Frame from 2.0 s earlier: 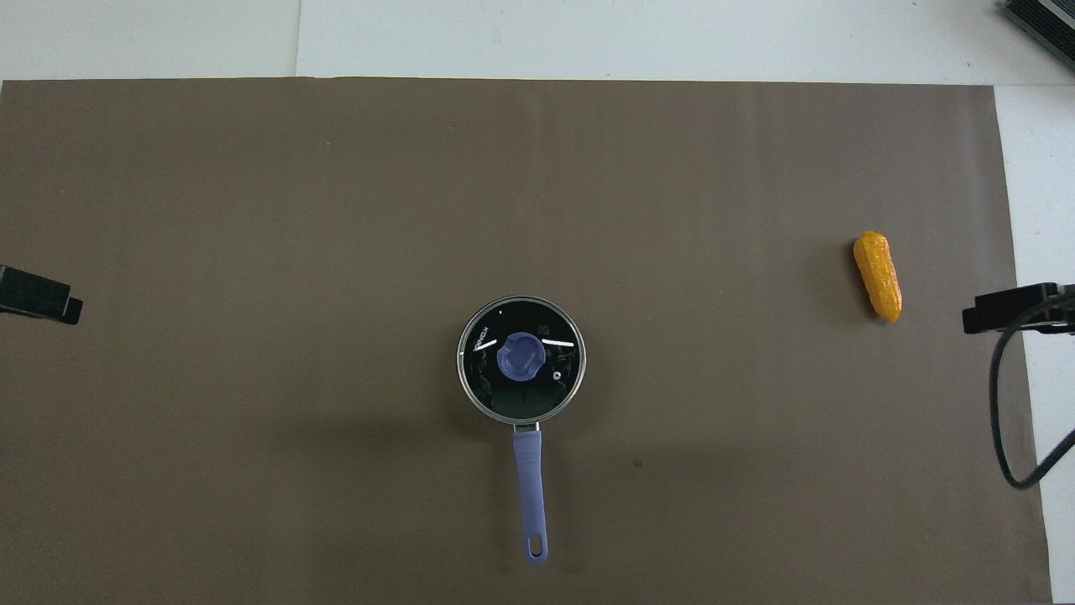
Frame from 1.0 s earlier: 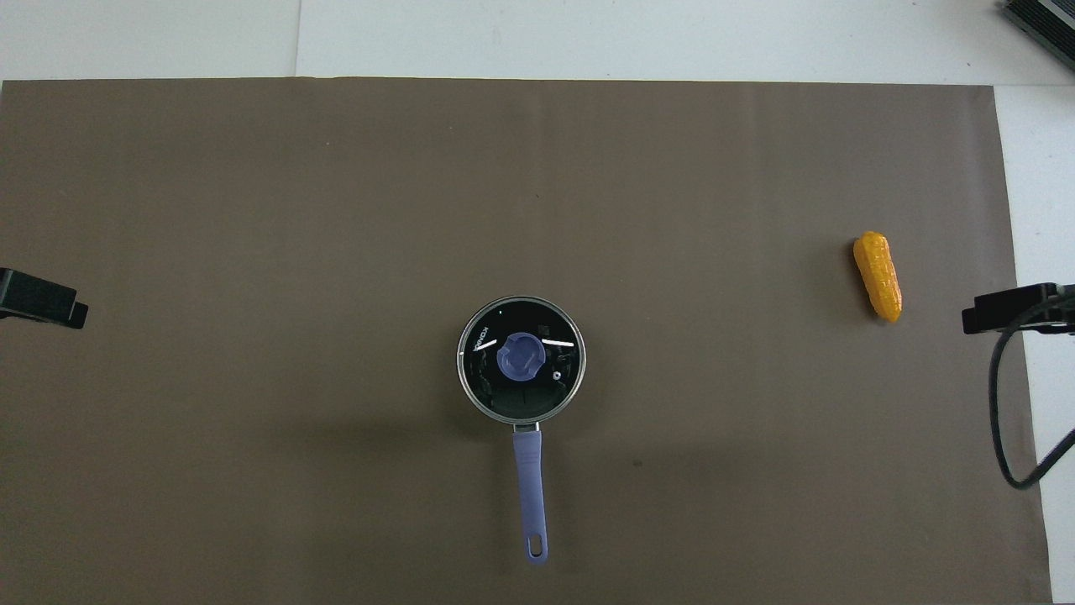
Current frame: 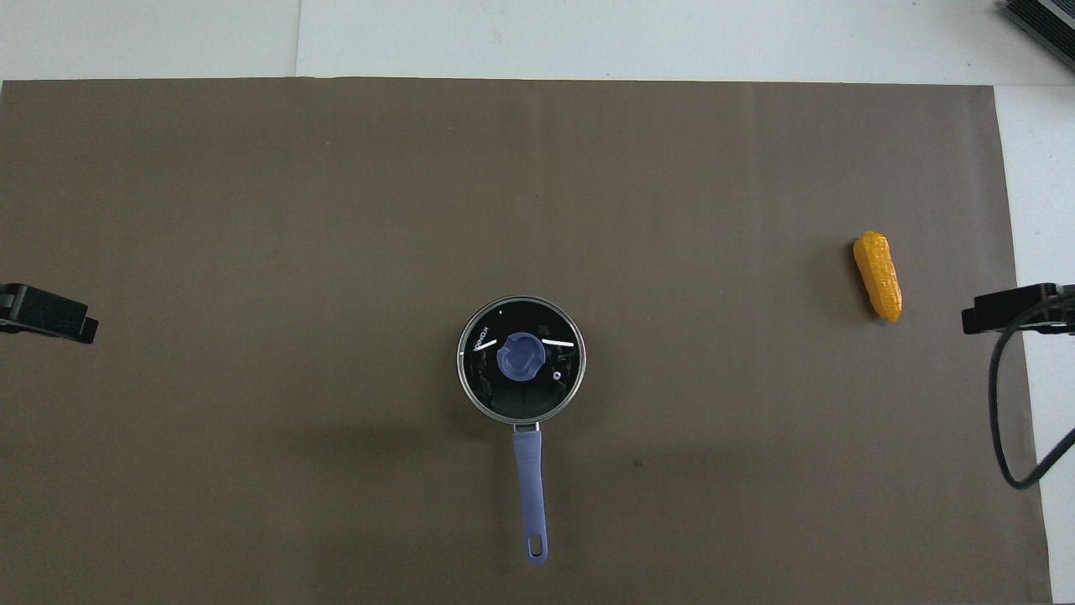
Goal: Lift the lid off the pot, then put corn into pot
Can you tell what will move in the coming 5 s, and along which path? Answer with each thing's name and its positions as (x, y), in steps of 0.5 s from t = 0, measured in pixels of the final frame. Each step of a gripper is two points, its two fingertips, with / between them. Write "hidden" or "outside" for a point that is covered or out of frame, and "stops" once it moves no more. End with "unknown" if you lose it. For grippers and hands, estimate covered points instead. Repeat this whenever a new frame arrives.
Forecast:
robot's left gripper: (83, 331)/outside (89, 335)/outside (167, 324)/(77, 316) (300, 309)/(214, 308) (432, 312)/(354, 319) (521, 323)/(452, 333) (555, 354)/(489, 362) (551, 355)/(486, 364) (543, 353)/(492, 361) (539, 353)/(495, 360) (527, 343)/(495, 349)
robot's right gripper: (1070, 322)/(971, 321) (1070, 322)/(971, 322) (1070, 322)/(971, 322) (1070, 322)/(971, 322) (1073, 321)/(974, 320) (1061, 327)/(964, 326) (1039, 320)/(946, 320) (1036, 322)/(943, 322) (1033, 315)/(942, 313) (954, 273)/(879, 275) (930, 249)/(866, 253)

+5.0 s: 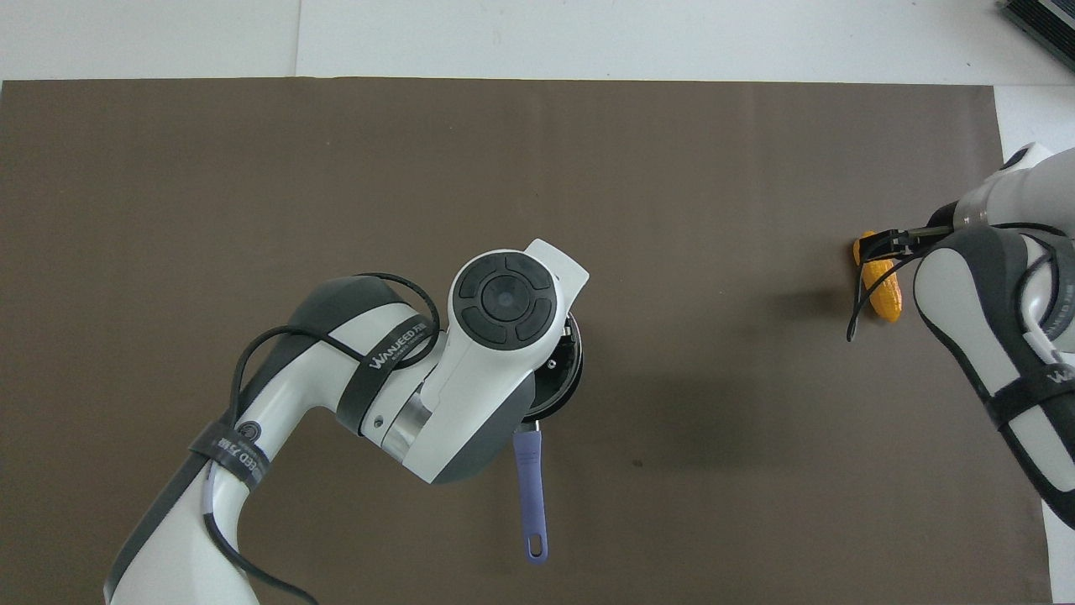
glass lid with blue knob: (516, 351) (448, 313) (356, 287) (261, 278) (162, 297) (136, 327) (162, 342) (177, 353) stops
yellow corn cob: (877, 276) (877, 276) (877, 276) (877, 276) (880, 274) (890, 263) (903, 254) (876, 270) (775, 299) (649, 341) (555, 366)
robot's left gripper: (528, 345)/(497, 350) (461, 304)/(428, 314) (366, 277)/(332, 289) (274, 269)/(240, 281) (173, 290)/(139, 299) (145, 323)/(113, 331) (173, 337)/(143, 345) (188, 346)/(154, 355) (198, 338)/(137, 354) (192, 306)/(128, 318) (224, 293)/(157, 302)
robot's right gripper: (931, 251)/(866, 255) (911, 251)/(852, 254) (911, 258)/(854, 263) (905, 266)/(852, 272) (887, 265)/(863, 268) (893, 248)/(868, 251) (913, 242)/(885, 245) (879, 256)/(848, 259) (781, 286)/(750, 286) (651, 336)/(619, 336) (567, 352)/(537, 351)

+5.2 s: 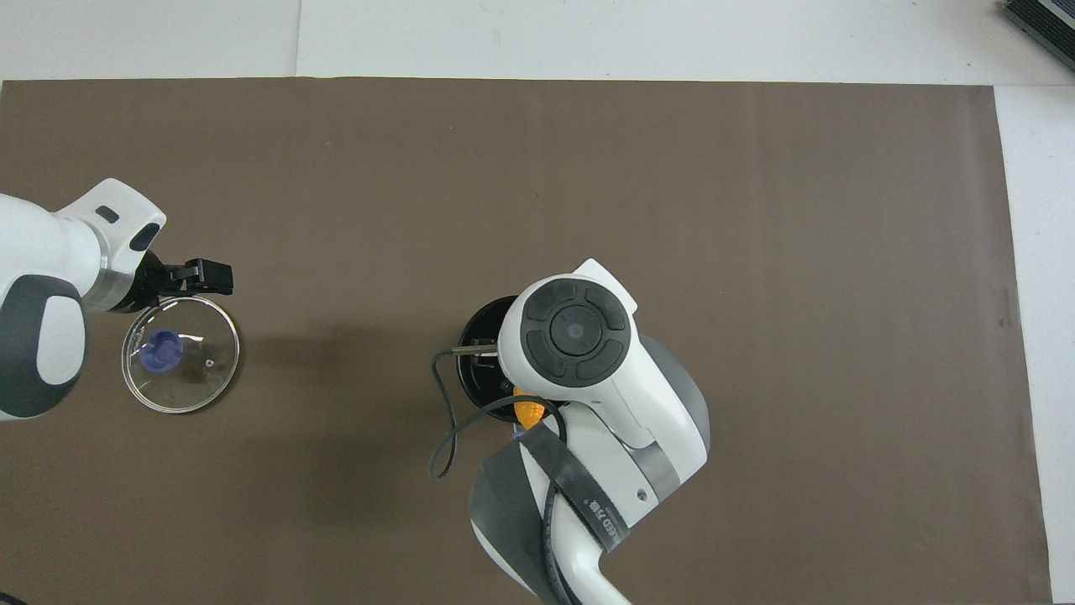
yellow corn cob: (527, 371) (514, 370) (512, 367) (512, 366) (511, 366) (507, 367) (492, 370) stops
robot's left gripper: (223, 285)/(155, 297) (189, 276)/(113, 291) (154, 290)/(68, 300) (108, 300)/(13, 308) (106, 307)/(10, 312) (106, 318)/(11, 322) (107, 319)/(11, 323) (97, 318)/(2, 323) stops
robot's right gripper: (548, 356)/(519, 355) (531, 357)/(504, 357) (531, 355)/(505, 355) (534, 354)/(509, 354) (539, 357)/(514, 357) (542, 353)/(498, 352) (566, 334)/(500, 329) (734, 278)/(657, 277) (908, 300)/(823, 301) (992, 317)/(906, 312) outside/(981, 302)

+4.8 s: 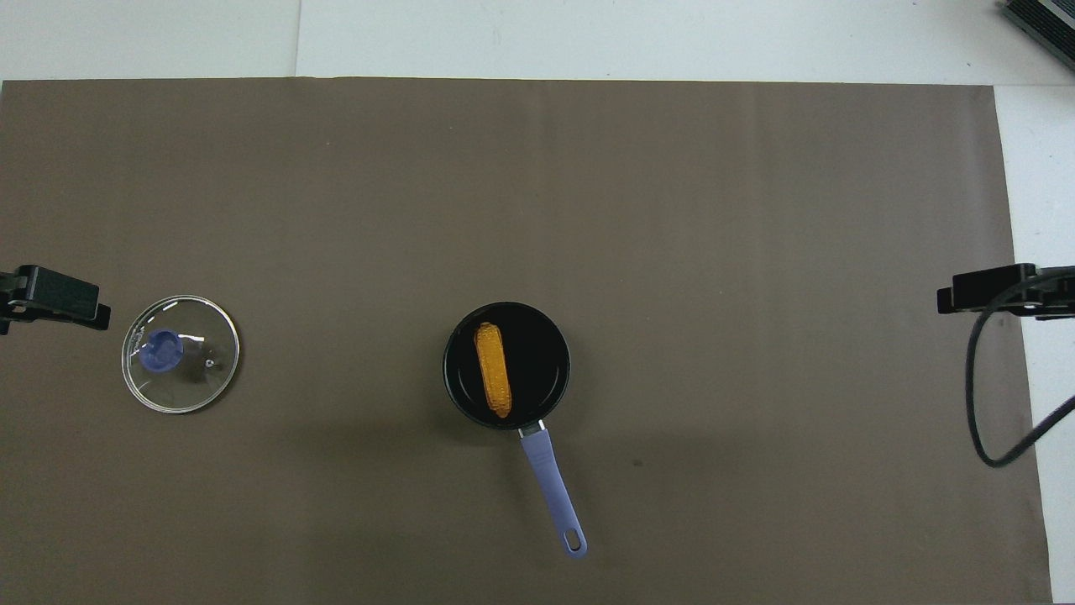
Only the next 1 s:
robot's right gripper: (1038, 307)/(945, 301) outside/(983, 308) outside/(985, 312)

